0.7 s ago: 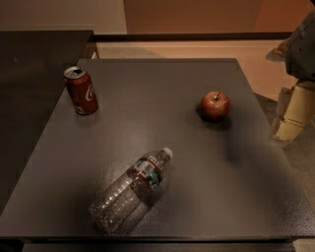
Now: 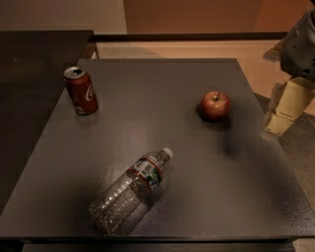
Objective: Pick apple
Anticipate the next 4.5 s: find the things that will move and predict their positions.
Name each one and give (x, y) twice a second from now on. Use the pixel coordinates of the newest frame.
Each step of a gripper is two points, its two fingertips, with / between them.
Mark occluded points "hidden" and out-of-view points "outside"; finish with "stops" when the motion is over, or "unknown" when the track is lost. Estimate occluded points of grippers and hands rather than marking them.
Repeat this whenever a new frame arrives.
red apple: (215, 106) (215, 106) (215, 106) (215, 106) (215, 106) (215, 106) (215, 106) (215, 104) (213, 92) (214, 70)
robot gripper: (268, 136)/(266, 57) (253, 126)/(259, 57) (240, 124)/(250, 63) (228, 126)/(241, 70) (221, 128)/(234, 75) (215, 129)/(226, 83) (211, 125)/(218, 91) (209, 120)/(214, 93) (209, 108)/(214, 81) (211, 87)/(215, 59)

